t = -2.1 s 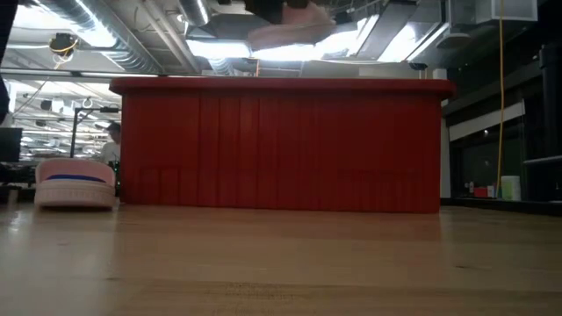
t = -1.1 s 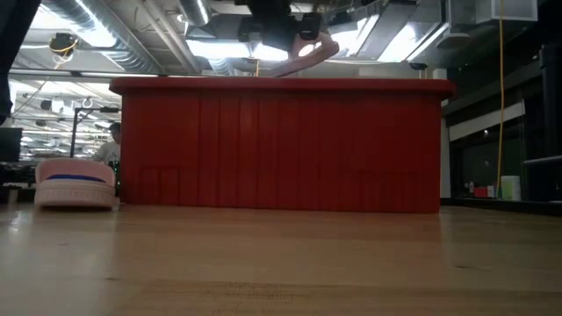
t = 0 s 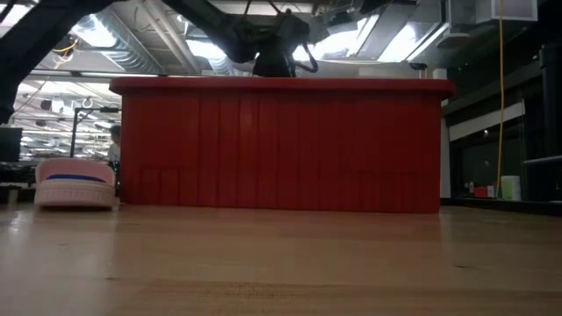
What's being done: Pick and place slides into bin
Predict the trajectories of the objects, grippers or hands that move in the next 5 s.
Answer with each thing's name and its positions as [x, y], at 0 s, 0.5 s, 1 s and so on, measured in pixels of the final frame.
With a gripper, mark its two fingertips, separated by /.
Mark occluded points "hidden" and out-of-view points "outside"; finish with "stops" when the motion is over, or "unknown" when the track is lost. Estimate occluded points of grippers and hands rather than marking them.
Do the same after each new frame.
left gripper: [279, 121]/[289, 119] [280, 140]/[290, 138] [282, 155]/[292, 153] [281, 157]/[291, 156] [279, 156]/[289, 155] [281, 145]/[291, 143] [283, 154]/[293, 153] [284, 167]/[294, 165] [284, 172]/[293, 170] stops
right gripper: [360, 13]/[365, 10] [361, 29]/[367, 27] [359, 30]/[365, 29] [356, 28]/[362, 27] [353, 27]/[360, 26] [351, 22]/[357, 21] [351, 22]/[357, 21] [350, 25]/[356, 24] [350, 26]/[356, 25] [346, 27]/[352, 26] [345, 28]/[351, 27]

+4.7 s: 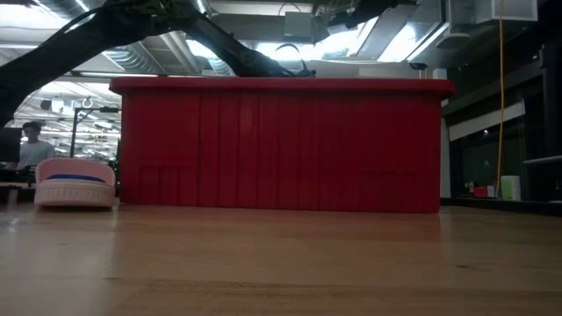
left gripper: [284, 173]/[293, 171] [284, 173]/[293, 171] [284, 173]/[293, 171] [279, 172]/[300, 170] [273, 172]/[306, 170] [271, 169]/[309, 168] [272, 154]/[310, 153] [273, 129]/[310, 128] [274, 64]/[304, 67] outside outside

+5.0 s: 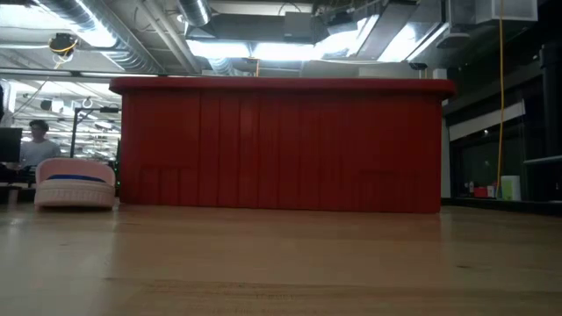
pink slide sandal: [76, 183] [76, 183] [76, 183] [76, 183] [76, 183] [76, 183] [76, 183] [77, 183] [80, 183] [54, 167] [97, 68]
left gripper: outside outside [78, 76]/[70, 70] [75, 90]/[67, 84] [69, 112]/[60, 107] [71, 137]/[58, 130] [71, 154]/[58, 153] [71, 162]/[61, 164] [73, 168]/[67, 166] [60, 145]/[54, 142] outside

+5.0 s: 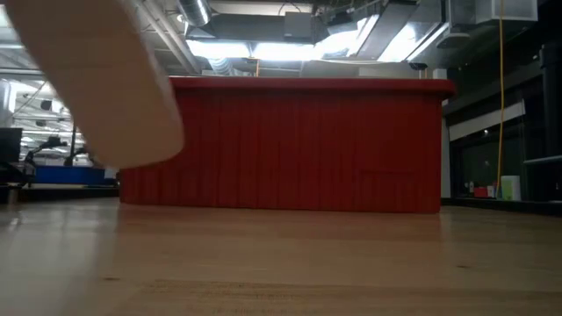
pink slide sandal: [97, 68] [198, 11] [235, 7] [242, 2] [246, 2] [247, 2] [247, 2] [250, 2] [253, 2] [257, 2] [259, 2]

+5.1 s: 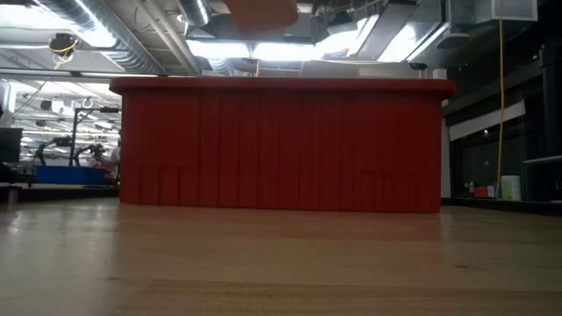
pink slide sandal: [259, 2] [264, 4] [287, 0] [310, 8] [332, 16] [339, 43] [349, 93] hidden hidden hidden hidden
right gripper: outside outside outside outside outside [335, 42]/[343, 46] [345, 84]/[352, 86] [357, 121]/[365, 123] [362, 140]/[370, 142] [360, 154]/[368, 156] [360, 162]/[368, 163]

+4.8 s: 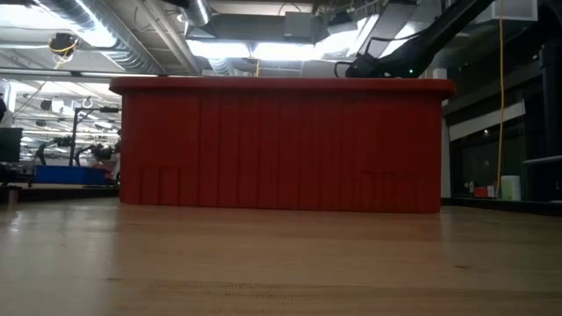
right gripper: [360, 159]/[368, 161] [361, 166]/[369, 167] [361, 171]/[370, 173] [359, 170]/[373, 172] [351, 170]/[380, 172] [344, 160]/[379, 162] [329, 123]/[363, 125] [304, 71]/[326, 70] [275, 26]/[283, 22] [249, 9]/[255, 14] outside

